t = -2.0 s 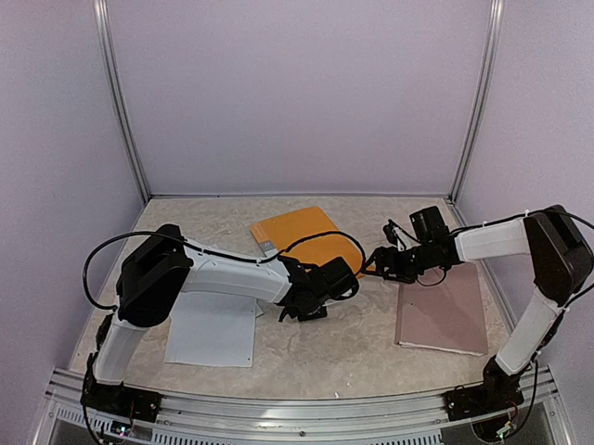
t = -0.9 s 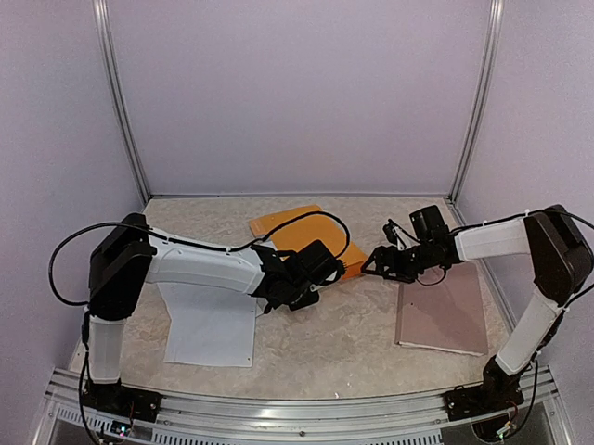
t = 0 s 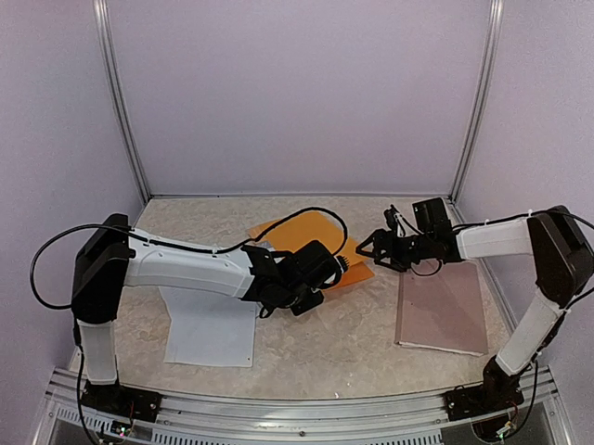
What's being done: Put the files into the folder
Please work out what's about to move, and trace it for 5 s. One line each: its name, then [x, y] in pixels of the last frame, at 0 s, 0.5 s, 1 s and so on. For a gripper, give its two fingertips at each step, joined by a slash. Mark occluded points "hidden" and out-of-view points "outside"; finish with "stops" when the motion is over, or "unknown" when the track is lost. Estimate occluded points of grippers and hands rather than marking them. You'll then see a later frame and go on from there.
orange folder: [310, 249] [310, 251] [346, 238] [344, 242] [325, 249] [320, 251] [319, 253] [320, 254] [320, 254] [322, 256] [311, 271]
robot's left gripper: [307, 285]/[307, 285] [307, 290]/[307, 290] [301, 281]/[320, 302] [224, 233]/[256, 230] [188, 241]/[217, 228] [191, 250]/[221, 236] [226, 260]/[254, 243] [233, 261]/[254, 244] [248, 253]/[261, 239] [261, 249]/[261, 249] [252, 242]/[252, 242]
robot's right gripper: [357, 250]/[375, 260] [355, 253]/[357, 255] [375, 201]/[376, 201] [318, 228]/[318, 228] [263, 276]/[281, 264] [259, 291]/[286, 275] [277, 293]/[302, 287] [293, 268]/[318, 263] [316, 241]/[342, 236] [325, 248]/[350, 242] [336, 237]/[363, 231]

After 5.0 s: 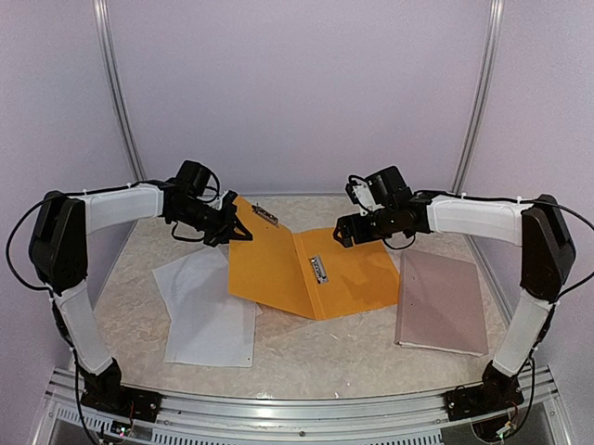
orange folder: [311, 270] [321, 304] [328, 326] [327, 330] [327, 334] [326, 334] [325, 335] [322, 336] stops
pink folder: [441, 302] [449, 309] [454, 313] stops
robot's left gripper: [252, 239]/[252, 239] [263, 275]/[263, 275] [255, 305]/[258, 303] [240, 322]/[254, 317] [227, 325]/[251, 319] [227, 322]/[251, 317] [231, 292]/[248, 285] [257, 272]/[264, 268] [255, 273]/[260, 271] [257, 278]/[260, 277] [258, 277]/[258, 277]
robot's right gripper: [335, 236]/[362, 230] [340, 253]/[367, 246] [321, 266]/[345, 257] [291, 270]/[305, 262] [289, 288]/[299, 273] [289, 289]/[294, 279] stops

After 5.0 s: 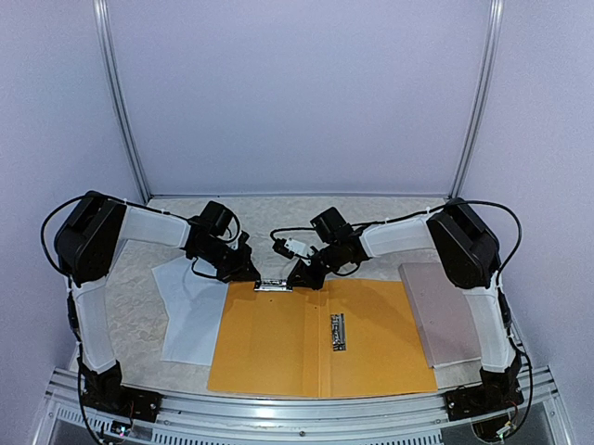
robot's left gripper: [258, 277]/[258, 277] [259, 279]/[259, 279] [260, 280]/[260, 280] [260, 277]/[260, 277] [267, 270]/[267, 270] [286, 260]/[290, 258] [299, 283]/[315, 279] [265, 272]/[289, 267] [275, 272]/[297, 268] [299, 276]/[321, 273] [299, 276]/[323, 274]
robot's right gripper: [289, 285]/[290, 282] [289, 285]/[290, 282] [290, 286]/[291, 283] [290, 285]/[291, 283] [291, 291]/[297, 280] [305, 285]/[317, 272] [325, 277]/[341, 265] [326, 281]/[341, 269] [327, 284]/[343, 273] [332, 283]/[349, 272] [337, 286]/[354, 275]

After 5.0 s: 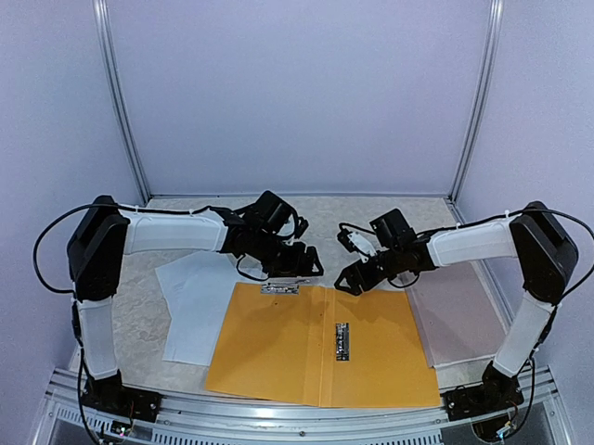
stack of white papers: [209, 308] [209, 308] [209, 308] [209, 308] [211, 307] [216, 301] [222, 294] [222, 293] [213, 285] [202, 277] [224, 297]
single white sheet: [210, 292] [210, 292] [210, 292] [210, 292] [213, 291] [219, 288] [225, 284] [226, 285] [224, 287] [223, 290] [224, 292]
robot's left gripper: [298, 274]/[322, 273] [250, 266]/[284, 264] [190, 278]/[223, 265] [170, 290]/[201, 273] [169, 305]/[196, 289] [183, 296]/[201, 285] [200, 289]/[207, 285] [200, 284]/[200, 284] [194, 274]/[194, 274] [174, 245]/[174, 245] [167, 226]/[167, 226]
robot's right gripper: [336, 285]/[354, 275] [311, 260]/[323, 254] [298, 282]/[305, 278] [305, 286]/[312, 281] [282, 255]/[298, 245] [247, 282]/[259, 273] [248, 281]/[259, 274] [247, 281]/[259, 273] [248, 281]/[266, 268] [256, 265]/[276, 253] [268, 270]/[289, 259]

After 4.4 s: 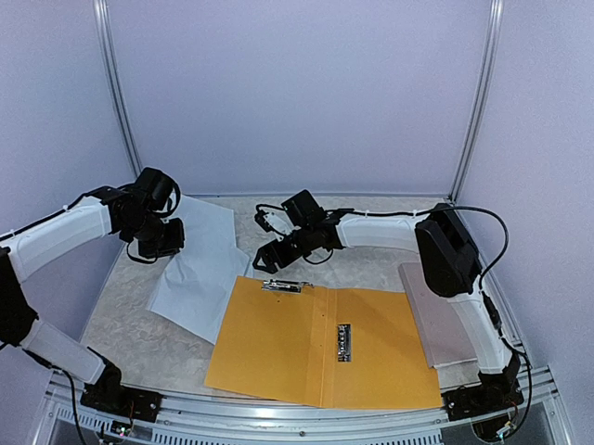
stack of white papers: [200, 274] [222, 295] [244, 315] [258, 328] [265, 334] [272, 340] [276, 343] stops
robot's left gripper: [178, 250]/[178, 250] [165, 225]/[165, 225] [190, 264]/[190, 264] [248, 305]/[249, 305] [254, 310]/[261, 312] [253, 306]/[253, 306] [235, 307]/[249, 309] [225, 338]/[250, 347] [229, 308]/[253, 314] [245, 315]/[259, 320] [248, 321]/[255, 324]
robot's right gripper: [254, 267]/[274, 255] [264, 269]/[285, 258] [315, 234]/[339, 225] [330, 261]/[355, 249] [327, 282]/[345, 271] [322, 288]/[331, 282] [321, 293]/[324, 292] [325, 294]/[325, 294] stops

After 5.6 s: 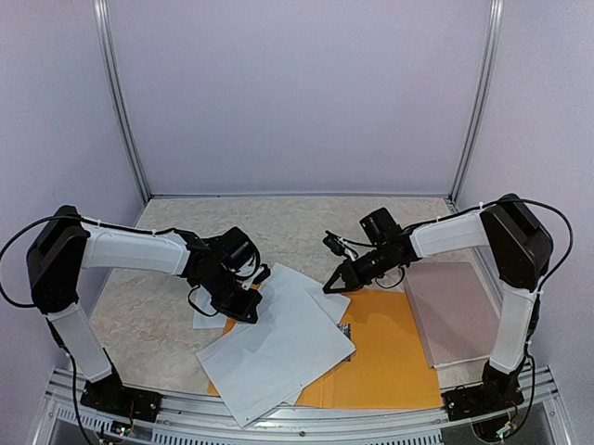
stack of white papers: [277, 344] [270, 338] [270, 338] [269, 339] [266, 340] [262, 342] [259, 339] [264, 333] [276, 329] stops
robot's left gripper: [255, 320]/[255, 320] [255, 316]/[255, 316] [255, 305]/[256, 305] [251, 294]/[251, 294] [252, 303]/[252, 303] [255, 315]/[255, 315] [245, 311]/[245, 311] [235, 305]/[235, 305] stops
robot's right gripper: [324, 291]/[325, 291] [324, 293]/[325, 292] [318, 282]/[331, 277] [317, 323]/[330, 316] [313, 328]/[322, 324] [309, 323]/[312, 323] [301, 309]/[302, 309] [309, 299]/[310, 299] [316, 278]/[316, 278] [314, 281]/[314, 281] [307, 280]/[308, 280]

